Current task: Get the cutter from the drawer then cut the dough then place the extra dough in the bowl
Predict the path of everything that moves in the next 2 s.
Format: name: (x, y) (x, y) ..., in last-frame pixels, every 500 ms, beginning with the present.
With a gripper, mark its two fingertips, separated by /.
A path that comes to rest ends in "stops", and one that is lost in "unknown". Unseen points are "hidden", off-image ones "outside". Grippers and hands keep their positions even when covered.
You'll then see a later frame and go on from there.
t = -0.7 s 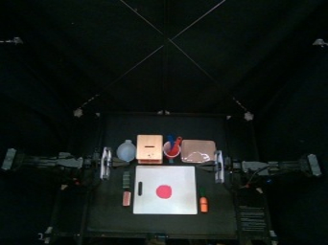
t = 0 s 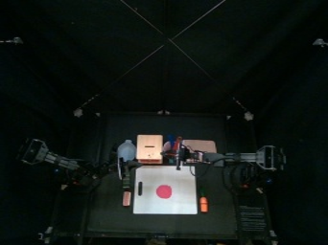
left gripper: (142, 164)/(142, 164) (148, 165)/(148, 165) (149, 163)/(149, 163) stops
right gripper: (160, 153)/(160, 153) (143, 145)/(143, 144) stops

